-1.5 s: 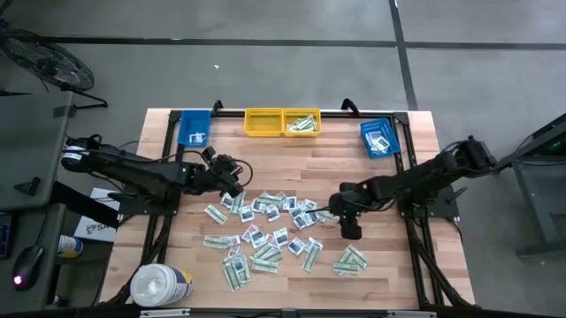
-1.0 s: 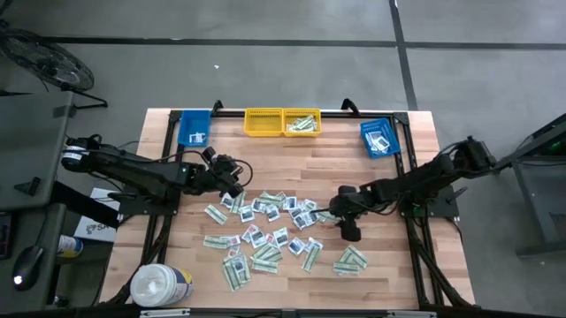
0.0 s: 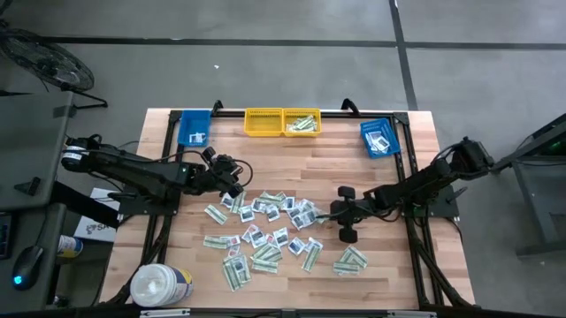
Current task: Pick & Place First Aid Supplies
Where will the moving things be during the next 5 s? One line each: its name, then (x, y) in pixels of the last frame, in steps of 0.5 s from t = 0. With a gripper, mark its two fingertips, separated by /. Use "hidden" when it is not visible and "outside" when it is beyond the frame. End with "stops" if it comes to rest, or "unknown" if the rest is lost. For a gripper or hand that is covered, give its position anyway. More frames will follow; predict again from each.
green-white wrapped bandage: (329, 214) (333, 198) (336, 182) (315, 147) (306, 125) stops
robot's left gripper: (235, 160)/(241, 167) (243, 154)/(249, 162) stops
robot's right gripper: (335, 218)/(335, 217) (344, 209)/(344, 209) (343, 184)/(343, 184) (323, 149)/(323, 149) (310, 127)/(310, 127) (306, 121)/(306, 120) (309, 122)/(310, 115) (317, 151)/(319, 145) (329, 196)/(331, 191) (325, 209)/(327, 205) (324, 220)/(326, 215)

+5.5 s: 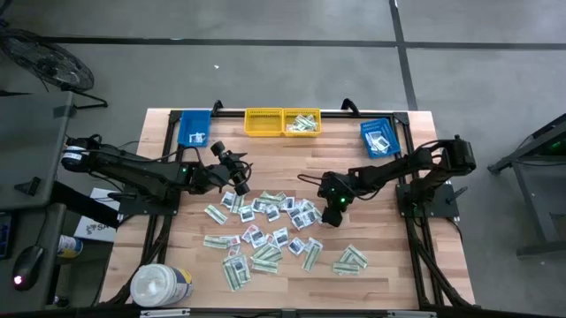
green-white wrapped bandage: (317, 213) (317, 212) (317, 209) (318, 206) (322, 192) (316, 157) (311, 130) (308, 128) stops
robot's right gripper: (323, 224)/(325, 219) (322, 223)/(323, 220) (322, 222)/(322, 222) (327, 211)/(327, 211) (320, 181)/(320, 181) (316, 137)/(316, 137) (315, 122)/(315, 122) (314, 128)/(314, 128) (313, 132)/(314, 128) (316, 133)/(319, 128) (323, 176)/(325, 173)

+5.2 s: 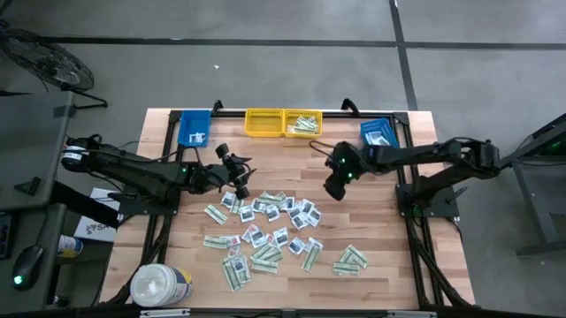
robot's right gripper: (323, 187)/(325, 183) (323, 207)/(323, 203) (317, 215)/(316, 209) (316, 210)/(314, 205) (316, 212)/(313, 207) (320, 218)/(317, 213) (322, 219)/(318, 214) (323, 222)/(320, 217) (324, 220)/(324, 220) (325, 208)/(325, 208) (346, 183)/(346, 183)

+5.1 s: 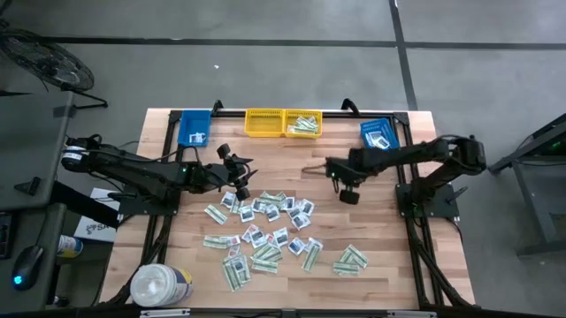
square alcohol wipe packet: hidden hidden (360, 138) (371, 128) (374, 132) stops
robot's left gripper: (253, 160)/(258, 169) (253, 160)/(258, 169) (253, 160)/(258, 169) (253, 160)/(258, 169) (253, 160)/(258, 169) (253, 160)/(258, 170) (253, 160)/(258, 170) (253, 160)/(258, 170) (255, 162)/(258, 172) (258, 175)/(260, 184) (255, 187)/(257, 197)
robot's right gripper: (349, 180)/(349, 180) (361, 158)/(361, 158) (366, 143)/(366, 143) (379, 136)/(379, 136) (380, 145)/(380, 145) (379, 145)/(381, 144) (375, 146)/(381, 143) (370, 159)/(375, 156) (369, 185)/(374, 182) (370, 217)/(376, 213) (369, 253)/(375, 249)

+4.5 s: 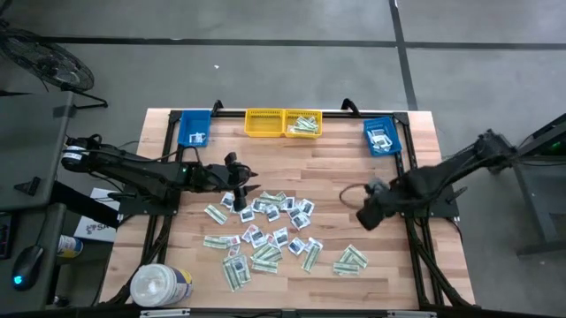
green-white wrapped bandage: (356, 256) (356, 256) (356, 256) (356, 256) (356, 256) (356, 256) (356, 256) (356, 257) (353, 255) (339, 235) (325, 216)
green-white wrapped bandage: (347, 269) (347, 269) (347, 269) (347, 269) (347, 269) (347, 269) (347, 269) (346, 271) (344, 279) stops
robot's left gripper: (258, 175)/(260, 184) (255, 187)/(257, 197) stops
robot's right gripper: (370, 217)/(376, 213) (369, 253)/(375, 249) (367, 264)/(373, 260) (367, 263)/(373, 260) (365, 264)/(371, 261) (365, 263)/(371, 260) (362, 261)/(368, 258) (362, 258)/(364, 257) (366, 253)/(366, 253) (355, 234)/(355, 234) (333, 215)/(333, 215)

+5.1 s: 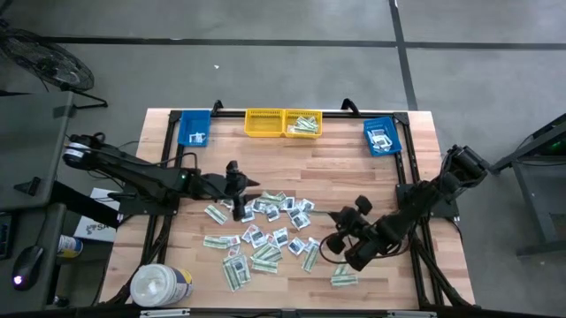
green-white wrapped bandage: (322, 212) (314, 179) (306, 146) (305, 126) stops
robot's left gripper: (260, 184)/(262, 194) (273, 190)/(273, 201) (269, 196)/(270, 207) (268, 189)/(269, 200) (268, 169)/(268, 179) (252, 165)/(252, 175) (250, 171)/(249, 180) stops
robot's right gripper: (329, 212)/(329, 212) (323, 193)/(323, 193) (311, 147)/(311, 147) (318, 119)/(318, 119) (315, 116)/(315, 116) (315, 119)/(315, 119) (316, 122)/(316, 122) (315, 120)/(316, 118) (319, 118)/(322, 115) (334, 149)/(336, 146) (341, 193)/(343, 190)

